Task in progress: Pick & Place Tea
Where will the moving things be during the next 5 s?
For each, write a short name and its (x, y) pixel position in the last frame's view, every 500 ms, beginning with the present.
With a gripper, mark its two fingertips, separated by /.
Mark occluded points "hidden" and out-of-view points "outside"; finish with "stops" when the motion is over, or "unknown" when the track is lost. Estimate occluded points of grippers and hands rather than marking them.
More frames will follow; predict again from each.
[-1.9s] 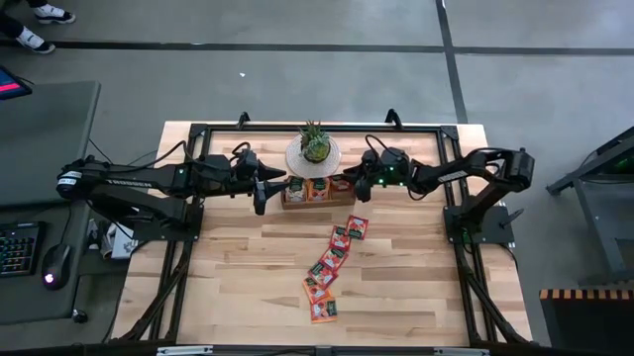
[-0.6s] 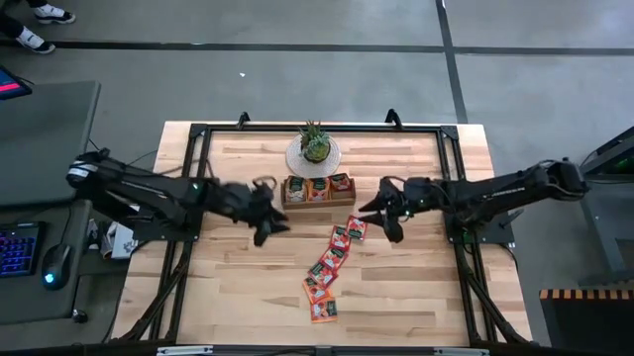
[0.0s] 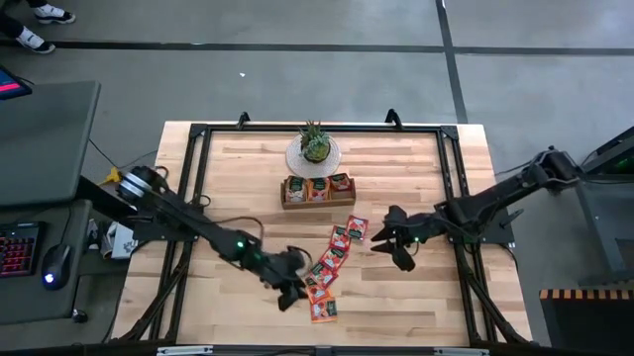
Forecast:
orange tea packet: (324, 311) (324, 311) (325, 311) (329, 312) (331, 312) (331, 312) (332, 312) (332, 312) (335, 307) (347, 287) (359, 266)
robot's left gripper: (306, 288)/(308, 298) (317, 304)/(317, 317) (314, 304)/(314, 317) (319, 305)/(319, 318) (321, 305)/(321, 318) (322, 302)/(322, 315) (322, 302)/(323, 314) (322, 302)/(322, 315) (316, 301)/(315, 314) (322, 296)/(321, 310) (324, 265)/(324, 280)
robot's right gripper: (372, 251)/(371, 243) (364, 271)/(364, 263) (348, 290)/(350, 282) (345, 315)/(349, 310) (350, 309)/(355, 305) (342, 315)/(351, 310) (340, 310)/(346, 307) (343, 306)/(343, 306) (347, 308)/(347, 308) (354, 297)/(354, 297) (368, 269)/(368, 269)

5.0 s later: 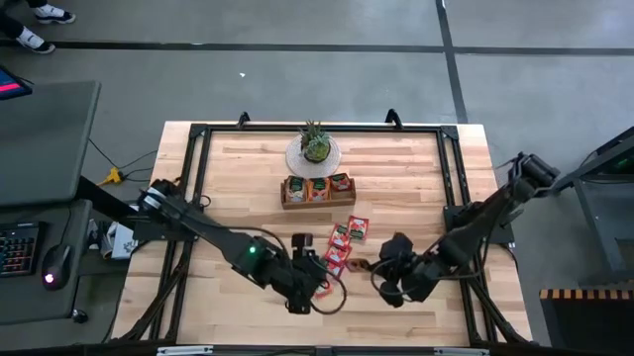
orange tea packet: (359, 266) (360, 231) (359, 197) (340, 172) (325, 172) (317, 180) (315, 185) (314, 187) stops
robot's left gripper: (324, 265)/(324, 280) (319, 224)/(321, 238) (306, 192)/(311, 204) (299, 189)/(303, 200) (272, 184)/(275, 194) (262, 184)/(265, 193) (261, 186)/(263, 195) stops
robot's right gripper: (368, 269)/(368, 269) (366, 237)/(366, 237) (362, 201)/(362, 201) (353, 167)/(353, 167) (331, 167)/(331, 167) (327, 178)/(327, 178) (327, 183)/(327, 183) (325, 187)/(325, 187) (326, 189)/(326, 189) (324, 191)/(324, 188) (317, 188)/(317, 179)

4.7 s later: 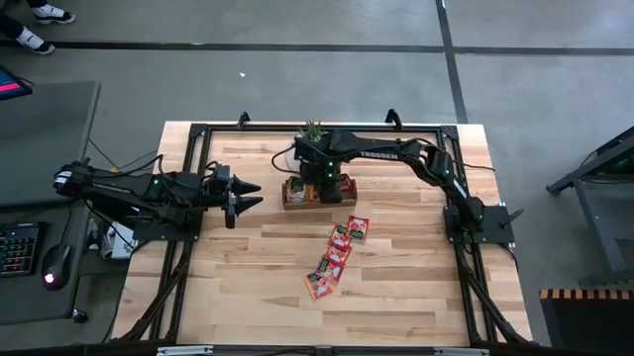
robot's left gripper: (261, 189)/(263, 198) (261, 189)/(263, 198) (260, 190)/(263, 199) (265, 202)/(267, 212) (276, 224)/(276, 233) (287, 255)/(287, 264) (294, 267)/(296, 274) (301, 273)/(303, 281) stops
robot's right gripper: (323, 192)/(323, 186) (314, 184)/(313, 174) (311, 178)/(312, 168) (318, 199)/(318, 198) (321, 226)/(321, 226) (321, 262)/(321, 262) (322, 296)/(322, 296) (329, 291)/(329, 291) (327, 290)/(327, 290) stops

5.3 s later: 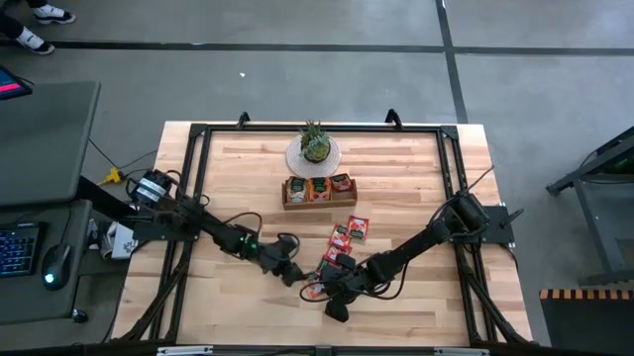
orange tea packet: (316, 286) (316, 287) (316, 288) (317, 290) (318, 291) (317, 292) (309, 287) (296, 261) (291, 227) hidden hidden
robot's left gripper: (302, 273)/(307, 279) (297, 277)/(303, 279) (302, 274)/(309, 280) (307, 285)/(313, 291) (307, 289)/(307, 289) (308, 288)/(308, 288) (305, 285)/(305, 285) (294, 261)/(294, 261) (303, 207)/(303, 207) (307, 188)/(307, 188) (314, 191)/(314, 191)
robot's right gripper: (323, 293)/(323, 293) (323, 294)/(323, 294) (322, 294)/(322, 294) (322, 294)/(322, 294) (322, 295)/(322, 295) (322, 301)/(322, 301) (327, 278)/(327, 278) (338, 249)/(338, 249) (348, 236)/(348, 236) (365, 227)/(365, 227) (368, 234)/(368, 234)

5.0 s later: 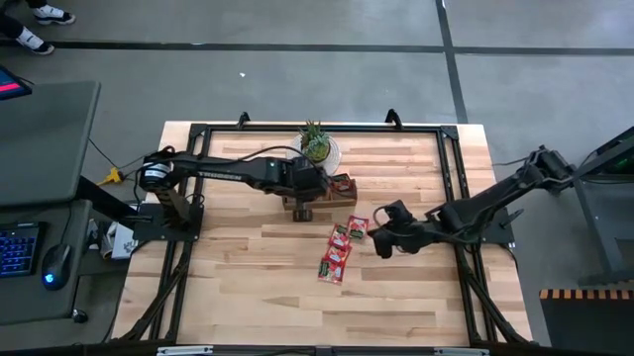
robot's left gripper: (314, 191)/(314, 191) (315, 191)/(315, 191) (311, 190)/(311, 190) (314, 192)/(314, 193) (312, 187)/(313, 192) (311, 176)/(313, 183) (316, 179)/(317, 186) stops

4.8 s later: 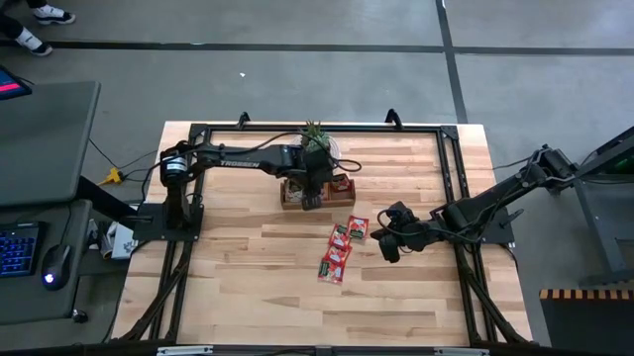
robot's left gripper: (319, 183)/(320, 190) (318, 182)/(319, 189) (321, 176)/(324, 183) (316, 215)/(318, 222) (306, 244)/(310, 250) (304, 258)/(309, 260) (307, 263)/(312, 265) (310, 266)/(315, 269) (311, 267)/(316, 269) (312, 271)/(318, 272) (316, 268)/(321, 269)
robot's right gripper: (371, 236)/(371, 236) (371, 236)/(371, 236) (371, 237)/(371, 237) (365, 239)/(365, 239) (352, 253)/(352, 253) (339, 263)/(339, 263) (343, 273)/(343, 273) (336, 277)/(336, 277) stops

